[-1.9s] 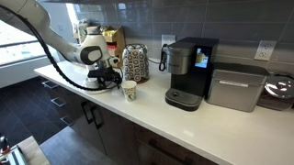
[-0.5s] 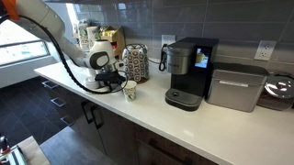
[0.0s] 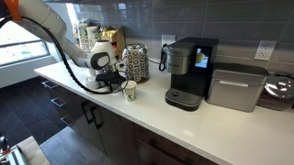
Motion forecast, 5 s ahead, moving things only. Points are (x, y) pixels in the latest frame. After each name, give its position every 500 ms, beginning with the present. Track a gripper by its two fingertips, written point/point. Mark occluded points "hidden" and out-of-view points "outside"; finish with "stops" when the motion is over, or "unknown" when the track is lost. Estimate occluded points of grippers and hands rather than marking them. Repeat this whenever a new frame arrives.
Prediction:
white plastic cup lid: (118, 92) (118, 92) (118, 92) (118, 92) (118, 92) (119, 91) (120, 88) (121, 85) (121, 83) (120, 81) (119, 78)
gripper: (124, 91)/(113, 91) (124, 90)/(114, 90) (125, 90)/(114, 90) (125, 90)/(115, 90) (125, 90)/(115, 90) (125, 89)/(115, 89) (126, 85)/(116, 85) (126, 82)/(116, 83) (126, 80)/(117, 80) (126, 79)/(116, 80) (125, 76)/(116, 77)

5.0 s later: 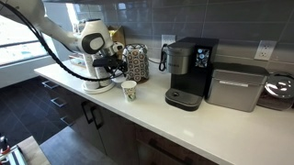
white plastic cup lid: (119, 78) (119, 76) (119, 75) (121, 75) (123, 76) (125, 78) (126, 79) (126, 80) (126, 81) (127, 82) (128, 84)
gripper: (125, 76)/(116, 77) (125, 74)/(115, 74) (125, 73)/(116, 73) (126, 74)/(117, 74) (128, 75)/(119, 74) (130, 77)/(121, 76) (131, 79)/(122, 78) (131, 80)/(122, 79) stops

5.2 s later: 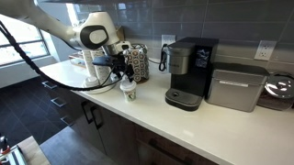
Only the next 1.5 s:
gripper: (131, 81)/(122, 80) (131, 81)/(121, 80) (130, 79)/(119, 77) (127, 75)/(116, 73)

